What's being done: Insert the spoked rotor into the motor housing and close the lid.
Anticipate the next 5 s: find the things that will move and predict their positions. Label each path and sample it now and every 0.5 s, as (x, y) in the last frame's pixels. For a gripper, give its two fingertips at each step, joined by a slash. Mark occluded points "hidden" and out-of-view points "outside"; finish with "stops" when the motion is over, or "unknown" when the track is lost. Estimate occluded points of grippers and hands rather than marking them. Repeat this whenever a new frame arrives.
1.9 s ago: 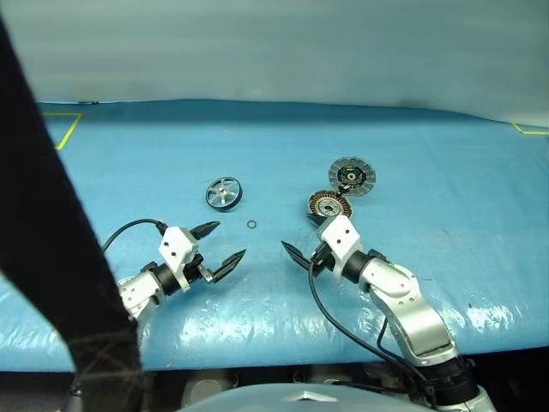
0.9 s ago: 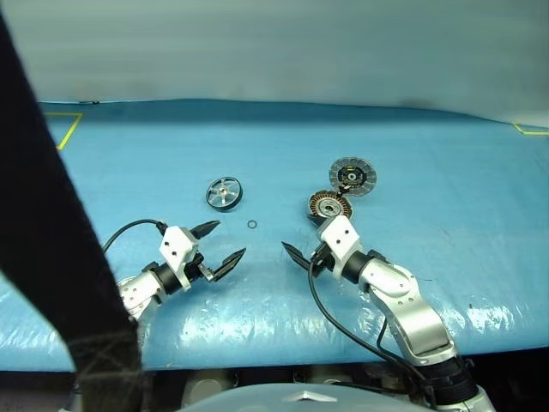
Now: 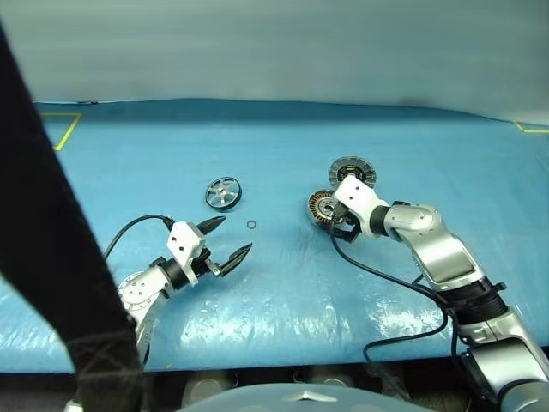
motor housing with copper coils: (329, 211) (331, 211) (327, 209) (297, 234) (296, 249) (293, 252) (293, 255) (290, 254) (295, 256) stops
round finned motor lid: (353, 176) (354, 176) (347, 179) (311, 196) (306, 208) (301, 209) (297, 211) (294, 210) (298, 212) stops
left gripper: (226, 216)/(252, 243) (223, 224)/(250, 249) (226, 221)/(254, 246) (225, 223)/(252, 248) (221, 227)/(248, 251) (223, 227)/(250, 251) (226, 227)/(252, 253) (224, 206)/(254, 230) (246, 214)/(271, 239) (240, 210)/(265, 233) (237, 209)/(265, 230)
right gripper: (315, 223)/(333, 194) (316, 235)/(331, 203) (321, 227)/(328, 207) (298, 253)/(301, 232) (296, 270)/(298, 247) (290, 274)/(292, 245) (287, 279)/(289, 246) (296, 238)/(318, 221) (305, 246)/(328, 231) (300, 267)/(318, 244) (294, 277)/(309, 251)

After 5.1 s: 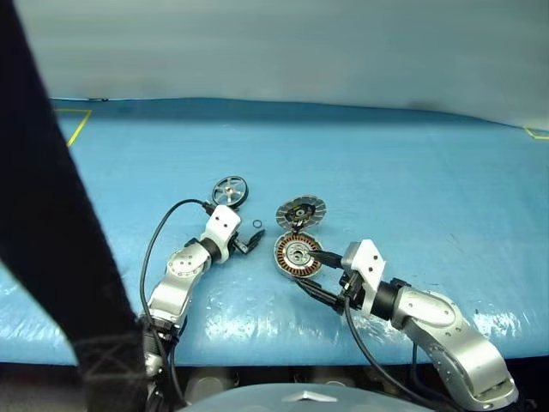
small black ring washer: (257, 224) (257, 224) (257, 225) (256, 228) (260, 239) (283, 245) (299, 251) (298, 250) (303, 252) stops
left gripper: (238, 209)/(265, 229) (246, 212)/(275, 227) (258, 221)/(270, 230) (257, 224)/(265, 232) (261, 233)/(267, 243) (284, 237)/(289, 250) (301, 244)/(305, 258) (298, 242)/(303, 255) (304, 246)/(308, 258) stops
right gripper: (293, 278)/(307, 252) (292, 274)/(306, 248) (292, 272)/(309, 247) (293, 271)/(310, 247) (293, 272)/(308, 247) (304, 276)/(321, 253) (309, 282)/(327, 262) (310, 281)/(328, 261) (309, 288)/(327, 269) stops

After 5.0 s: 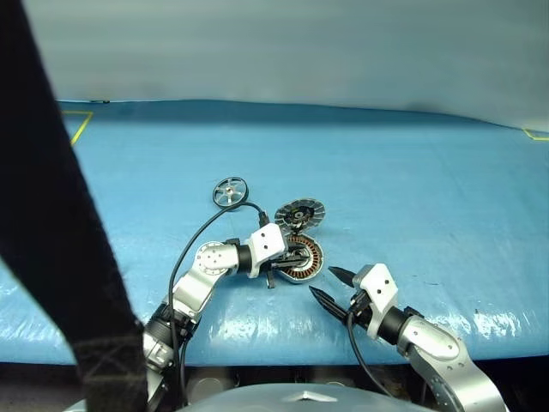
small black ring washer: (305, 253) (304, 255) (303, 256) (301, 258) (295, 257) (293, 259) stops
left gripper: (305, 246)/(309, 259) (305, 248)/(308, 261) (304, 250)/(307, 262) (302, 251)/(305, 264) (296, 251)/(299, 264) (295, 250)/(300, 267) (295, 247)/(303, 269) (285, 242)/(298, 267) (267, 247)/(280, 271) (253, 252)/(265, 276) (252, 254)/(264, 277)
right gripper: (309, 286)/(328, 267) (308, 285)/(326, 266) (308, 284)/(326, 265) (308, 285)/(326, 266) (309, 286)/(326, 266) (308, 286)/(326, 266) (308, 286)/(326, 266) (306, 283)/(323, 265) (297, 268)/(306, 257) (286, 258)/(288, 255) (286, 247)/(290, 243)

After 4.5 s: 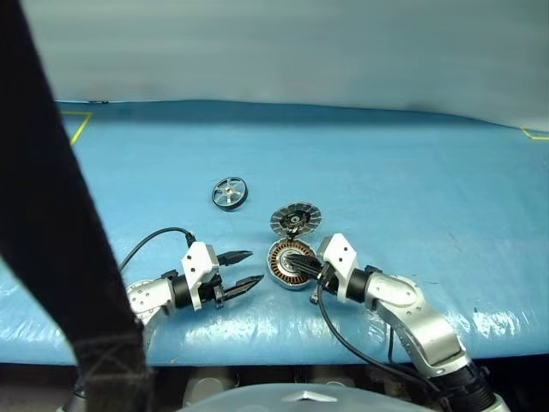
left gripper: (253, 252)/(265, 276) (252, 254)/(264, 277) (251, 257)/(262, 278) (256, 255)/(267, 277) (257, 254)/(268, 276) (257, 256)/(269, 276) (256, 257)/(268, 278) (250, 246)/(262, 267) (222, 189)/(238, 205) (217, 173)/(232, 186) (220, 181)/(229, 197)
right gripper: (286, 258)/(288, 255) (286, 247)/(290, 243) (287, 235)/(291, 231) (290, 257)/(293, 253) (286, 260)/(289, 256) (283, 259)/(286, 256) (284, 258)/(287, 255) (286, 251)/(288, 248) (272, 259)/(274, 255) (278, 261)/(280, 257) (280, 262)/(283, 258)

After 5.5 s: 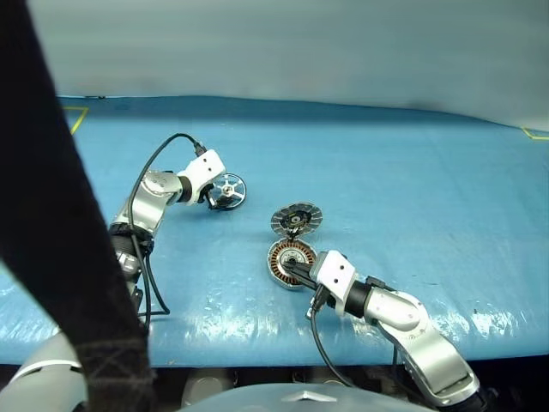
spoked rotor: (227, 191) (232, 192) (230, 192) (229, 193) (230, 197) (240, 235) (246, 229) (247, 223) (249, 219) (253, 216) (250, 221)
left gripper: (223, 182)/(232, 200) (230, 182)/(238, 199) (229, 185)/(235, 200) (229, 187)/(234, 202) (228, 191)/(233, 205) (236, 227)/(235, 246) (245, 217)/(245, 236) (251, 205)/(251, 222) (256, 196)/(256, 212) (256, 202)/(254, 218) (252, 209)/(250, 226)
right gripper: (281, 265)/(284, 262) (282, 267)/(285, 264) (284, 270)/(287, 266) (285, 270)/(287, 266) (284, 270)/(287, 266) (290, 261)/(293, 257) (291, 264)/(293, 260) (291, 267)/(293, 264) (291, 270)/(293, 267) stops

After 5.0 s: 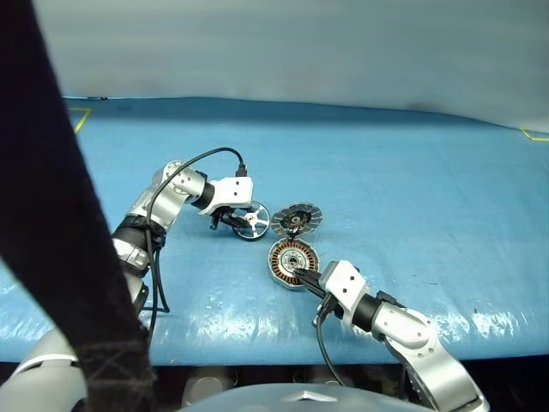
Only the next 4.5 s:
spoked rotor: (250, 221) (243, 226) (241, 227) (241, 232) (246, 257) (282, 260) (292, 257) (294, 258) stops
left gripper: (252, 209)/(250, 226) (247, 217)/(241, 232) (244, 218)/(238, 232) (243, 221)/(238, 237) (245, 245)/(241, 265) (280, 250)/(277, 270) (290, 246)/(287, 265) (293, 245)/(291, 265) (296, 242)/(297, 267) (298, 239)/(302, 268)
right gripper: (293, 272)/(295, 268) (293, 273)/(296, 270) (293, 273)/(296, 270) (293, 272)/(296, 269) (300, 269)/(302, 265) (304, 272)/(306, 268) (316, 276)/(319, 273) (319, 275)/(322, 271) (319, 272)/(322, 269) (319, 270)/(322, 267)

